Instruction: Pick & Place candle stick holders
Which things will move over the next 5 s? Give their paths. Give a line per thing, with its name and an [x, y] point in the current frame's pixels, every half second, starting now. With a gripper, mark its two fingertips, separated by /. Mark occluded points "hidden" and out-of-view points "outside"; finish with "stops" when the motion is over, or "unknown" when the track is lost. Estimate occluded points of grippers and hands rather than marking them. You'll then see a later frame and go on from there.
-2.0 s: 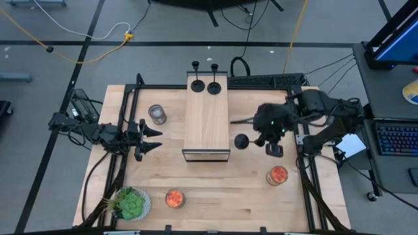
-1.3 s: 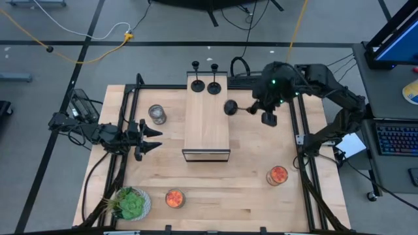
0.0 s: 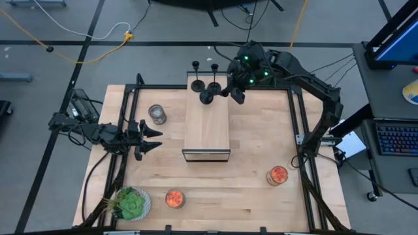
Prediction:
robot's right gripper: [224, 91]/[224, 91] [225, 91]/[225, 91] [224, 92]/[224, 92] [224, 94]/[224, 94] [223, 93]/[223, 92] [219, 89]/[219, 88] [217, 87]/[218, 87] [231, 92]/[231, 92] [253, 106]/[253, 106] [261, 125]/[261, 125] [263, 140]/[263, 140]

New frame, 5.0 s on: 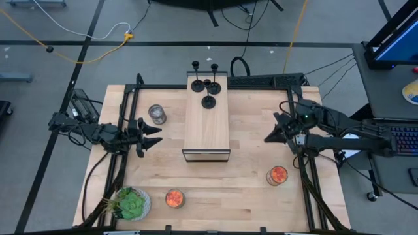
orange candle in glass jar: [277, 176] [277, 176] [277, 176] [277, 176] [277, 176] [277, 176] [277, 176] [277, 176] [275, 178] [271, 180] [266, 176]
robot's right gripper: [264, 141]/[264, 141] [280, 163]/[280, 163] [290, 170]/[290, 170] [290, 170]/[290, 170] [286, 168]/[290, 166] [284, 168]/[292, 166] [285, 171]/[293, 171] [282, 172]/[291, 171] [277, 173]/[285, 172] [274, 175]/[279, 174] [274, 171]/[276, 171]

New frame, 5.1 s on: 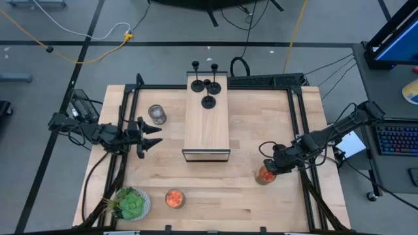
orange candle in glass jar: [266, 175] [261, 172] [258, 168] [253, 164] [251, 159] [246, 151] [242, 145] [234, 144] [224, 147] [219, 146] [217, 145]
robot's left gripper: [162, 130]/[163, 140] [162, 130]/[163, 140] [162, 130]/[163, 140] [162, 130]/[163, 140] [162, 129]/[162, 138] [155, 118]/[153, 126] [156, 115]/[154, 122] [162, 119]/[157, 127] [169, 121]/[167, 133] [182, 118]/[185, 134] [201, 128]/[203, 144]
robot's right gripper: [275, 171]/[276, 171] [271, 167]/[271, 167] [266, 165]/[266, 165] [261, 161]/[261, 161] [259, 155]/[259, 155] [253, 150]/[253, 150] [250, 138]/[250, 138] [240, 137]/[240, 137] [229, 138]/[229, 138] [222, 136]/[222, 136] [221, 136]/[221, 136]

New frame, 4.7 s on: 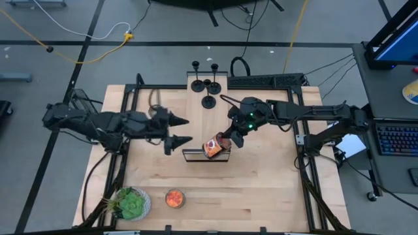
orange candle in glass jar: [217, 146] [217, 145] [216, 145] [214, 140] [213, 138] [212, 137] [213, 137] [214, 136] [214, 134] [208, 126] [197, 113]
robot's left gripper: [190, 122]/[193, 138] [207, 132]/[208, 148] [212, 134]/[213, 149] [216, 132]/[218, 146] [215, 131]/[217, 145] [216, 131]/[216, 147] [216, 130]/[218, 144] [218, 134]/[221, 145] [218, 133]/[221, 144] [207, 127]/[212, 139] [196, 109]/[204, 121]
robot's right gripper: [221, 136]/[221, 136] [220, 135]/[220, 135] [220, 135]/[220, 135] [216, 131]/[216, 131] [215, 128]/[215, 128] [215, 128]/[215, 128] [215, 128]/[215, 128] [215, 128]/[215, 128] [215, 127]/[215, 127] [217, 121]/[218, 118] [232, 116]/[233, 112]

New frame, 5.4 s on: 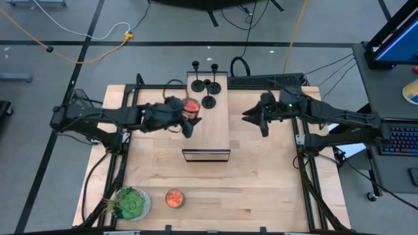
orange candle in glass jar: [190, 110] [190, 110] [192, 110] [194, 111] [196, 113] stops
robot's left gripper: [193, 105]/[202, 117] [190, 102]/[201, 111] [196, 105]/[207, 113] [197, 106]/[208, 113] [198, 106]/[209, 115] [198, 106]/[210, 115] [200, 106]/[211, 117] [197, 103]/[208, 114] [191, 96]/[202, 108] [172, 94]/[184, 104] [156, 98]/[169, 101]

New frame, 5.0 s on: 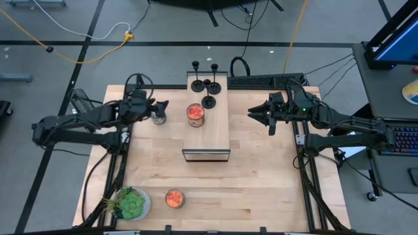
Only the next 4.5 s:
robot's left gripper: [156, 98]/[169, 101] [153, 105]/[166, 108] [143, 114]/[157, 112] [140, 110]/[155, 108] [139, 115]/[155, 111] [139, 115]/[154, 111] [146, 113]/[154, 111] [148, 113]/[152, 112] stops

